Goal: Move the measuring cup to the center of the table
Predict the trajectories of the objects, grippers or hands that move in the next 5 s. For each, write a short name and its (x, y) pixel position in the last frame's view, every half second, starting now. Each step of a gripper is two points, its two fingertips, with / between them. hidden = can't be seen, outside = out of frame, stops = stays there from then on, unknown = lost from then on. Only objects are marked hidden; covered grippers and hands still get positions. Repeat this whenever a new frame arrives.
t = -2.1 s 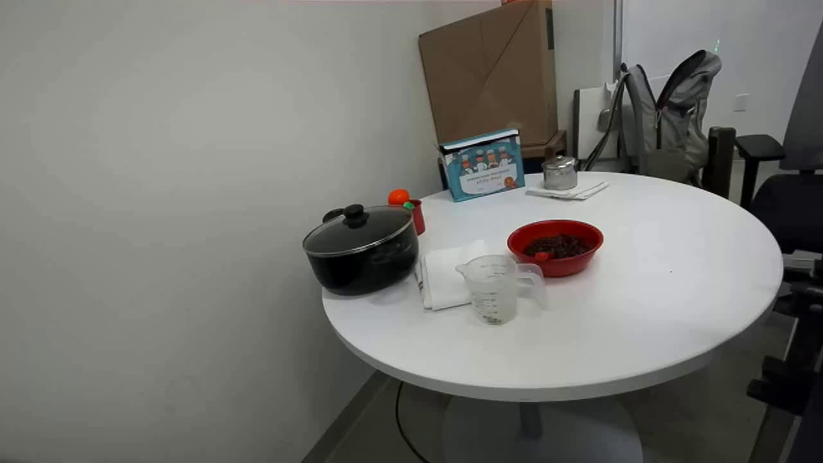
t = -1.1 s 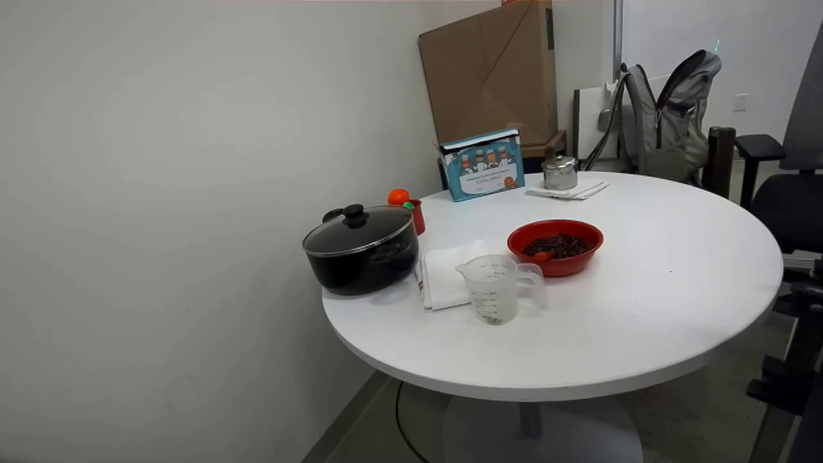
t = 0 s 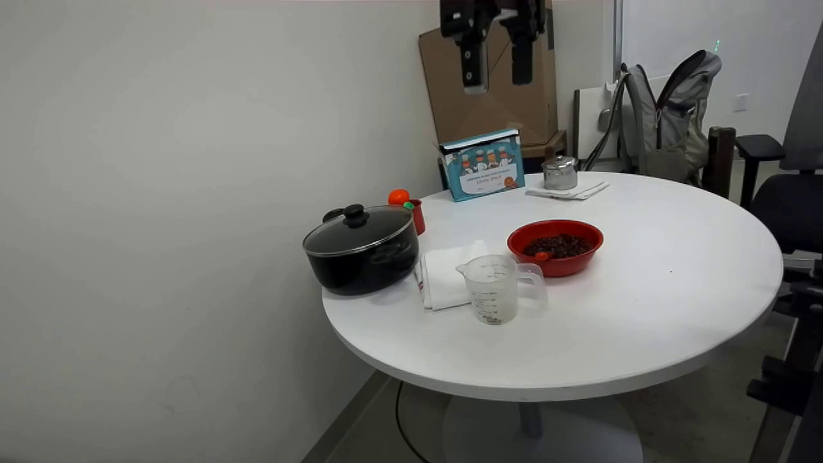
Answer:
clear plastic measuring cup: (496, 288) (496, 288) (496, 288) (497, 289) (500, 291) (503, 293) (502, 287) (499, 250) (492, 169) (504, 108) (530, 77)
gripper: (521, 85)/(478, 93) (500, 164)/(464, 184) (493, 212)/(459, 236) (500, 248)/(469, 275) (505, 272)/(476, 303) (500, 304)/(483, 326) (482, 308)/(480, 310) (488, 261)/(485, 263) (471, 177)/(468, 178) (500, 107)/(499, 108) (561, 54)/(563, 53)

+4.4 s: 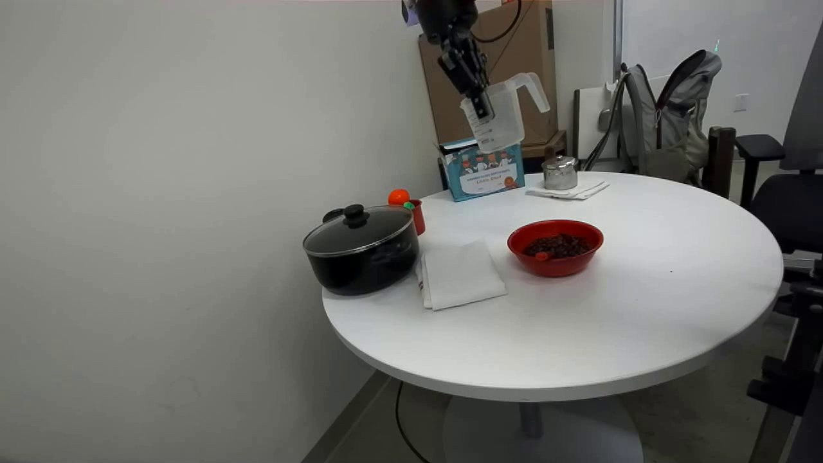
clear plastic measuring cup: (499, 114) (525, 83) (551, 51) (573, 23) (552, 39) (511, 71) (504, 129) (535, 144) (556, 161) (565, 177) (560, 196)
gripper: (490, 121)/(488, 121) (550, 63)/(551, 62) (587, 25)/(591, 23) (588, 17)/(591, 16) (582, 29)/(585, 27) (512, 74)/(513, 74) (508, 136)/(509, 137) (542, 148)/(544, 149) (566, 164)/(567, 165) (574, 180)/(576, 181) (568, 207)/(571, 208)

